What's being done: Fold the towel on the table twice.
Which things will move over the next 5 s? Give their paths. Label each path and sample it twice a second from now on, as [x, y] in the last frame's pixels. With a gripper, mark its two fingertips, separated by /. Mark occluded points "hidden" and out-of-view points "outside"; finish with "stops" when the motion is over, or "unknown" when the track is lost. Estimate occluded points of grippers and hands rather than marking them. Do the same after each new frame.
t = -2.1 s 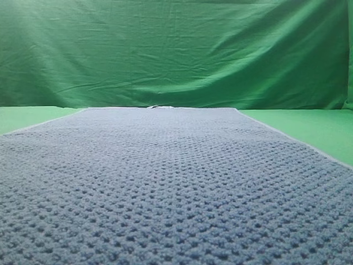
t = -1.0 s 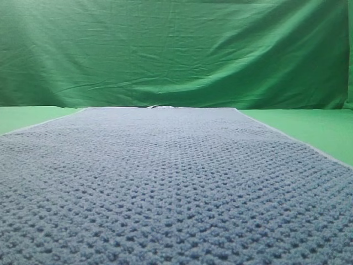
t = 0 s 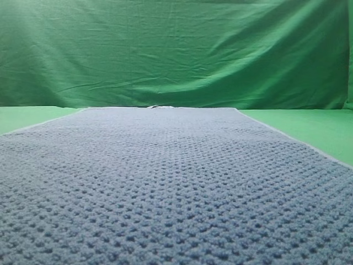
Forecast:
blue knitted towel: [174, 185] [174, 185] [174, 185] [174, 185] [174, 185] [174, 185] [174, 185] [174, 185] [174, 184] [175, 181] [166, 129]
left gripper: outside outside outside outside outside [18, 101]/[43, 98] [7, 115]/[63, 111] [15, 131]/[58, 130] [40, 130]/[52, 131] [45, 117]/[54, 118] outside
right gripper: outside outside outside outside outside [258, 108]/[281, 109] [236, 119]/[288, 120] [238, 130]/[277, 130] [242, 130]/[252, 129] [241, 108]/[248, 107] outside

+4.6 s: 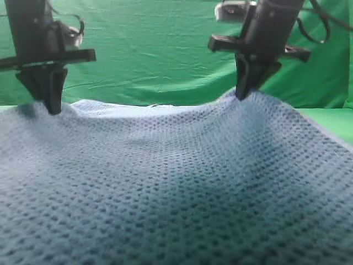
blue knitted towel: [175, 179] [163, 109] [148, 59] [150, 60] [152, 62] [167, 66] [175, 84] [175, 104] [170, 116] [166, 127] [165, 132]
left gripper: [47, 112]/[55, 113] outside outside outside outside outside outside outside outside [47, 93]/[55, 93] [42, 65]/[63, 60]
right gripper: [240, 99]/[247, 98] outside outside outside outside outside outside outside outside [239, 101]/[246, 100] [233, 75]/[257, 74]

